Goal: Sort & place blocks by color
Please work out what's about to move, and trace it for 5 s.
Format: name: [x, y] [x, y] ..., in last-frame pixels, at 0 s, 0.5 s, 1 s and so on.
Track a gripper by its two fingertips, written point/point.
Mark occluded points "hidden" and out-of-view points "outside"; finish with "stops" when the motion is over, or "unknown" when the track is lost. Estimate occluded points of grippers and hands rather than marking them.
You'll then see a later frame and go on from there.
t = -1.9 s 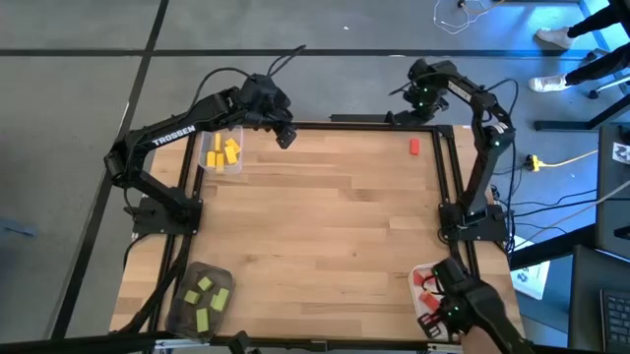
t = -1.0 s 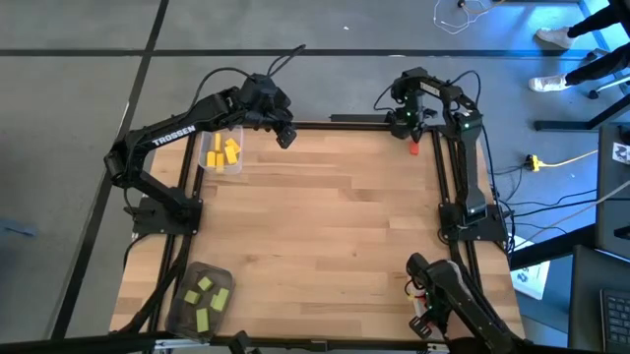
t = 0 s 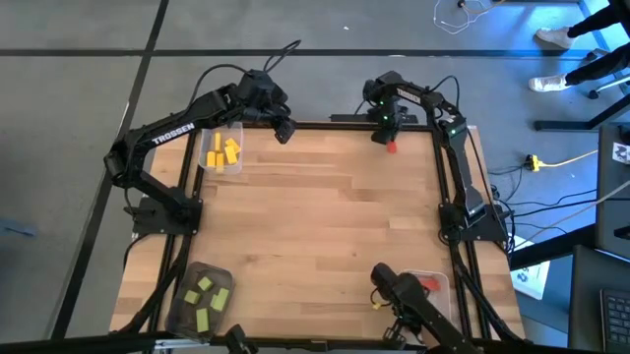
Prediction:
robot's left gripper: [288, 113]/[295, 121] [288, 113]/[295, 121] [290, 115]/[296, 123] [321, 118]/[321, 129] [358, 111]/[357, 122] [350, 107]/[349, 118] [344, 106]/[344, 117] [343, 108]/[342, 119] stops
robot's right gripper: [393, 141]/[393, 141] [385, 144]/[385, 144] [377, 109]/[377, 109] [400, 84]/[400, 84] [420, 77]/[420, 77] [412, 106]/[413, 106] [404, 107]/[407, 105] [393, 119]/[402, 115] [388, 135]/[396, 132] [389, 142]/[396, 139] [384, 143]/[391, 140]

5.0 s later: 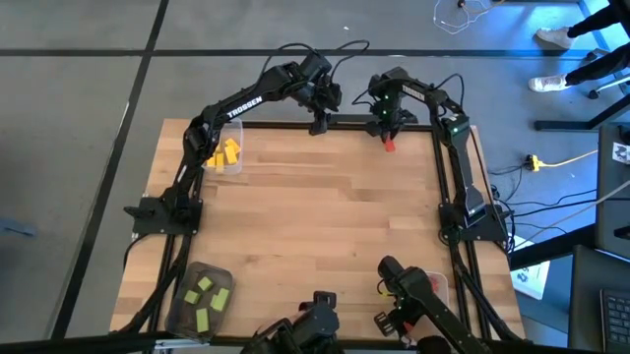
robot's left gripper: [338, 111]/[338, 121] [338, 111]/[338, 121] [338, 111]/[338, 121] [336, 114]/[335, 124] [329, 112]/[328, 121] [372, 107]/[371, 118] [382, 121]/[382, 131] [370, 113]/[372, 121] [363, 105]/[364, 113] [362, 106]/[363, 113] [357, 91]/[358, 99]
robot's right gripper: [384, 143]/[391, 140] [385, 141]/[392, 139] [393, 141]/[401, 137] [373, 120]/[381, 116] [382, 96]/[390, 91] [406, 80]/[415, 75] [411, 81]/[420, 76] [406, 99]/[414, 96] [398, 112]/[404, 108] [389, 124]/[399, 119] [389, 135]/[399, 132]

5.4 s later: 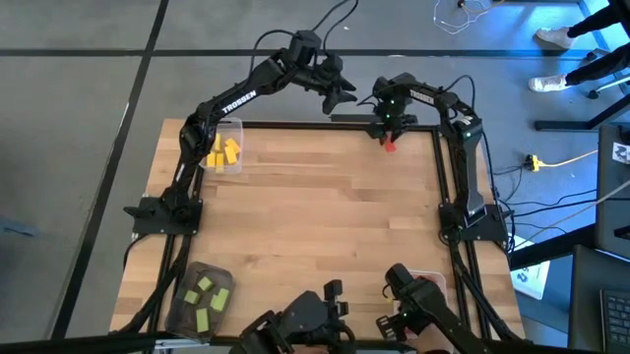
red block: [389, 144] [387, 145] [384, 146] [382, 148] [379, 149] [379, 149] [378, 150] [375, 151] stops
robot's left gripper: [356, 89]/[357, 97] [356, 89]/[357, 97] [356, 89]/[357, 97] [356, 88]/[357, 97] [356, 88]/[357, 96] [356, 88]/[357, 96] [356, 88]/[357, 97] [356, 88]/[357, 97] [356, 88]/[357, 97] [334, 97]/[334, 108] [356, 107]/[353, 118]
robot's right gripper: [382, 145]/[392, 143] [385, 142]/[395, 140] [379, 145]/[388, 144] [378, 147]/[386, 145] [375, 148]/[382, 146] [381, 141]/[389, 139] [380, 147]/[388, 145] [374, 151]/[382, 149] [373, 148]/[379, 146] [389, 118]/[397, 114] [406, 94]/[415, 88]

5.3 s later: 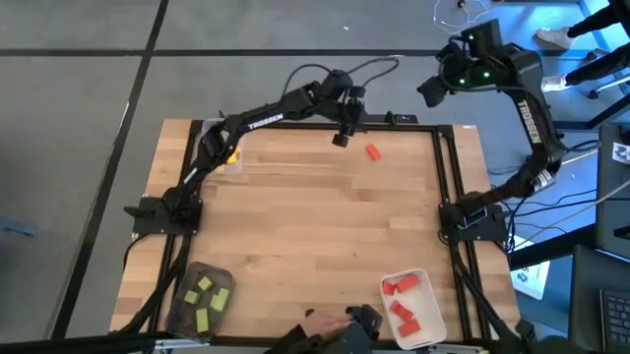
robot's left gripper: [372, 118]/[368, 129] [373, 132]/[369, 143] [384, 129]/[382, 140] [378, 123]/[378, 133] [358, 91]/[358, 102] [341, 76]/[342, 88] stops
robot's right gripper: [417, 90]/[427, 83] [417, 91]/[427, 85] [417, 92]/[427, 86] [414, 97]/[423, 92] [391, 109]/[402, 104] [374, 132]/[383, 127] [371, 148]/[379, 141] [371, 156]/[379, 149] [370, 153]/[377, 146] [373, 150]/[377, 146] [376, 148]/[380, 144]

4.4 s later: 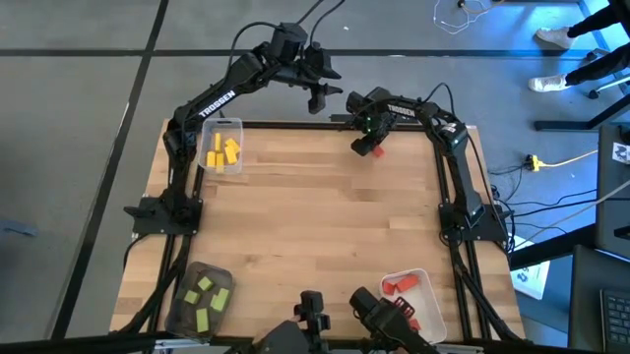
red block: [376, 149] [378, 148] [386, 145] [401, 141] [411, 184] [443, 249] [432, 280] [422, 289] [417, 296] [413, 302] [413, 304]
robot's left gripper: [341, 77]/[342, 89] [341, 78]/[342, 89] [338, 81]/[339, 92] [333, 81]/[334, 92] [333, 81]/[334, 92] [334, 81]/[334, 93] [334, 81]/[334, 93] [336, 88]/[336, 99] [331, 104]/[328, 115] stops
robot's right gripper: [373, 150]/[377, 146] [374, 149]/[378, 145] [382, 146]/[386, 142] [395, 141]/[399, 136] [405, 182]/[409, 178] [434, 247]/[438, 243] [420, 280]/[425, 277] [415, 289]/[420, 285] [407, 289]/[411, 285] [404, 290]/[411, 284] [390, 262]/[397, 255]

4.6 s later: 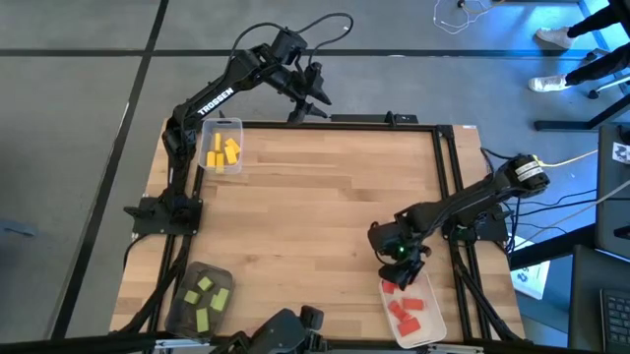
robot's left gripper: [331, 104]/[328, 115] [326, 106]/[323, 117] [305, 97]/[302, 110] [285, 99]/[285, 110] [263, 110]/[263, 110] [214, 105]/[214, 105] [175, 116]/[175, 116] [187, 124]/[187, 124] [218, 127]/[218, 127] [234, 132]/[234, 132] [243, 141]/[243, 141]
robot's right gripper: [402, 291]/[409, 285] [387, 253]/[394, 246] [385, 207]/[390, 196] [400, 175]/[402, 170] [424, 142]/[424, 141] [440, 139]/[440, 139] [479, 140]/[479, 140] [476, 150]/[476, 150] [488, 154]/[488, 154] [479, 163]/[479, 163] [457, 169]/[457, 169]

